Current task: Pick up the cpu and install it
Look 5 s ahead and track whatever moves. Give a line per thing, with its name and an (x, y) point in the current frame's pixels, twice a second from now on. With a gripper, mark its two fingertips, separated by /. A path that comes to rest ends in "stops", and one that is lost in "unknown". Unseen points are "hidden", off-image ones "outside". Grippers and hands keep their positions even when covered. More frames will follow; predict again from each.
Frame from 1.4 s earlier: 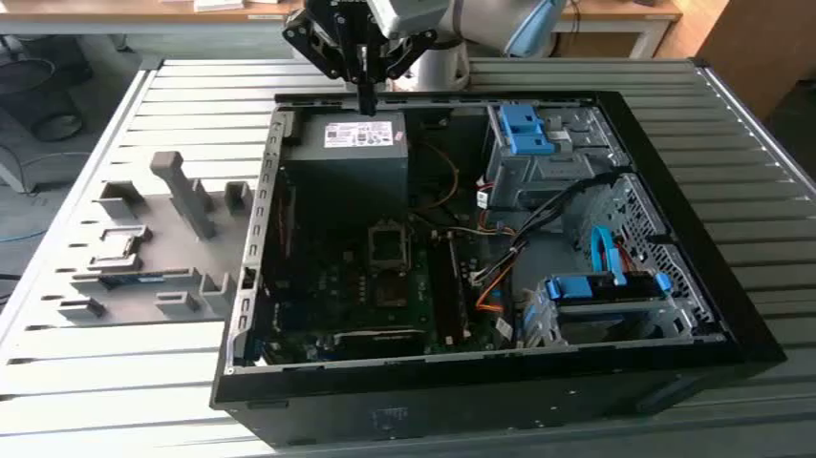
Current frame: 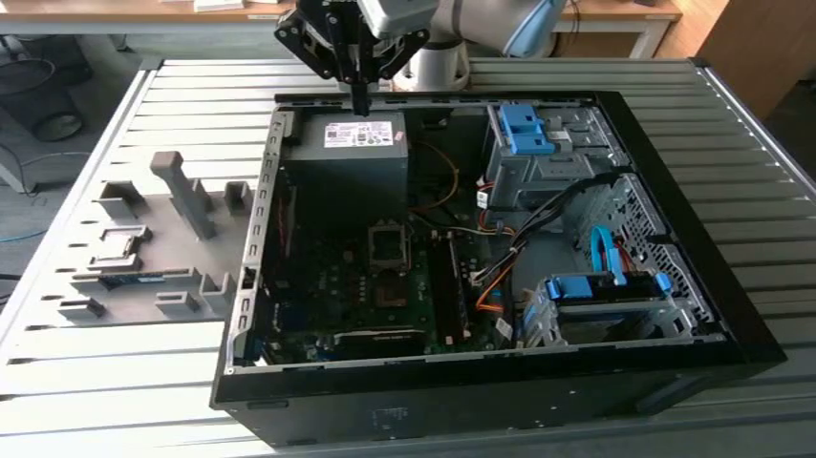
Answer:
gripper: (362, 112)/(362, 112) (352, 112)/(352, 112) (344, 113)/(344, 113) (336, 113)/(335, 113) (325, 113)/(325, 113) (314, 114)/(314, 114) (305, 114)/(305, 114) (297, 114)/(297, 114) (288, 115)/(288, 115) (278, 115)/(278, 115) (270, 115)/(270, 115)

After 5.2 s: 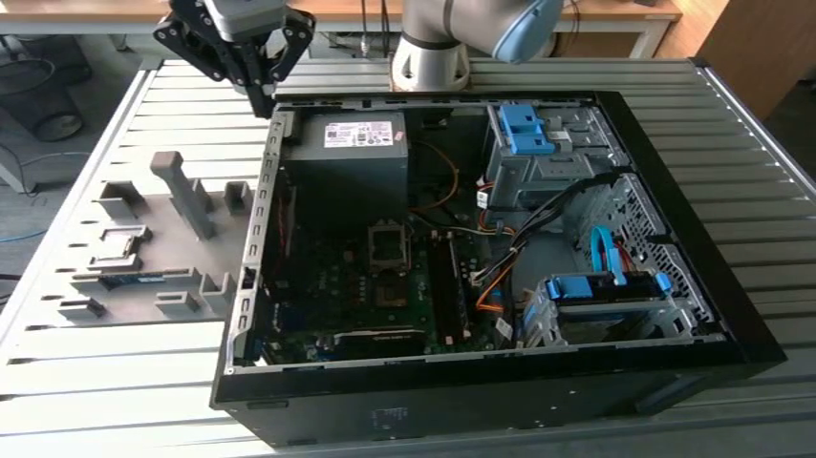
gripper: (267, 116)/(267, 116) (259, 116)/(259, 116) (251, 116)/(251, 116) (242, 116)/(242, 116) (235, 117)/(234, 117) (228, 117)/(228, 117) (220, 117)/(220, 117) (212, 118)/(212, 118) (205, 118)/(205, 118) (199, 118)/(199, 118) (192, 118)/(191, 118)

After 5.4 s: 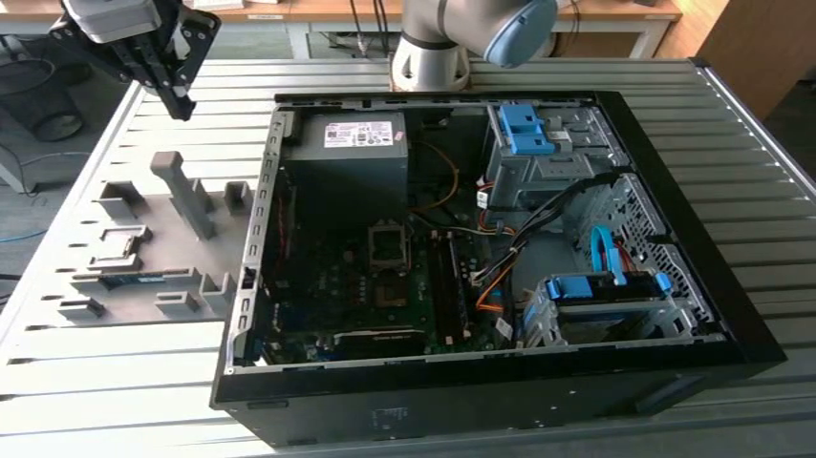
gripper: (186, 119)/(185, 119) (178, 119)/(178, 119) (170, 119)/(169, 119) (162, 119)/(162, 119) (155, 120)/(155, 120) (148, 120)/(148, 120) (141, 120)/(141, 120) (135, 120)/(135, 120) (129, 121)/(128, 121) (123, 121)/(123, 121) (117, 121)/(117, 121)

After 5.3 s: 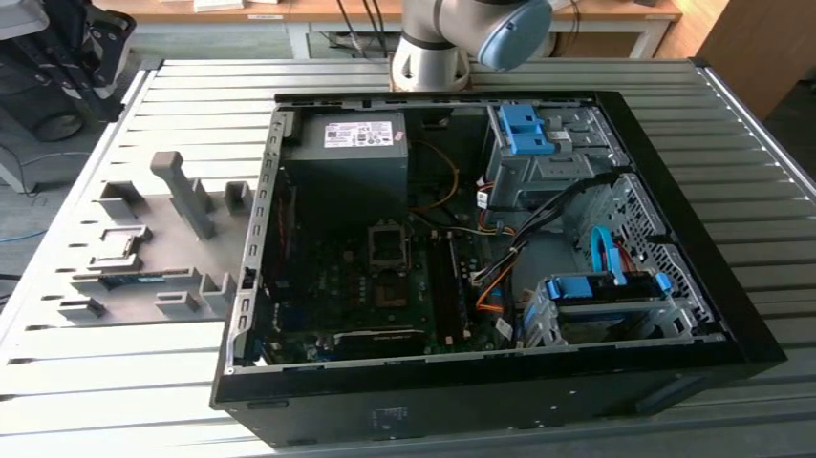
gripper: (114, 121)/(114, 121) (109, 121)/(109, 121) (103, 122)/(103, 122) (98, 122)/(98, 122) (93, 122)/(93, 122) (88, 122)/(88, 122) (83, 122)/(83, 122) (76, 123)/(76, 123) (70, 123)/(70, 123) (63, 124)/(63, 124) (67, 131)/(67, 131)

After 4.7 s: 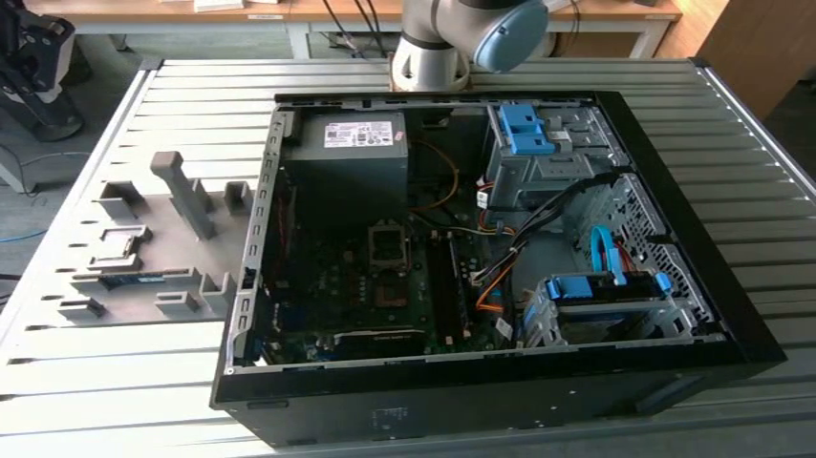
gripper: (64, 127)/(64, 127) (68, 133)/(68, 133) (70, 138)/(70, 138) (69, 140)/(68, 140) (65, 141)/(65, 141) (63, 142)/(63, 142) (61, 144)/(61, 144) (58, 145)/(58, 145) (56, 146)/(55, 146) stops

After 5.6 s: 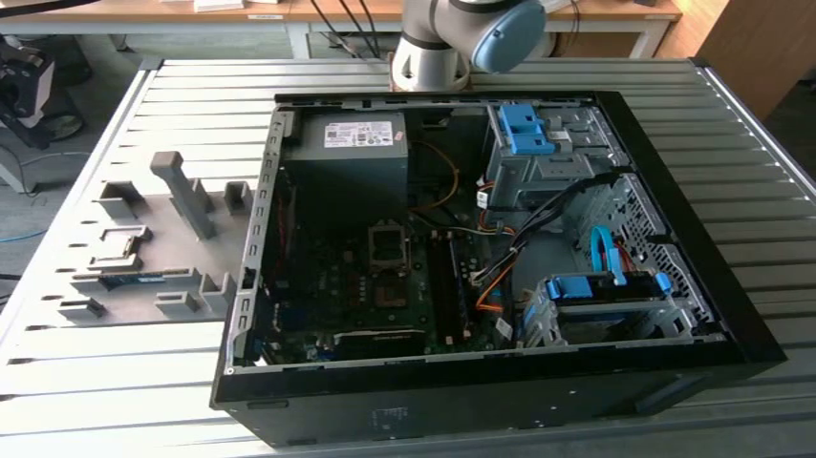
gripper: (46, 149)/(46, 149) (43, 150)/(43, 150) (40, 151)/(40, 151) (38, 152)/(37, 152) (35, 153)/(35, 153) (33, 154)/(33, 154) (31, 155)/(31, 155) (30, 157)/(29, 157) stops

